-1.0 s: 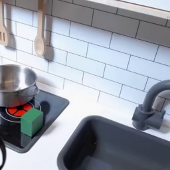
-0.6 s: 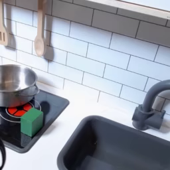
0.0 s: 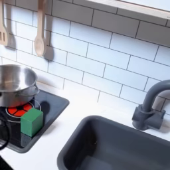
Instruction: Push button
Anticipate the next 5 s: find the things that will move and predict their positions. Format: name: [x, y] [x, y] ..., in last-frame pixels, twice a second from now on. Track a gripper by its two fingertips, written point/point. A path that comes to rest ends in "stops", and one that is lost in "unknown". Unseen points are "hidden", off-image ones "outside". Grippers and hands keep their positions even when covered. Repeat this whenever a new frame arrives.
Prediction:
black robot gripper: outside outside outside outside outside [2, 66]/[0, 65] [5, 47]/[2, 47] outside outside outside outside

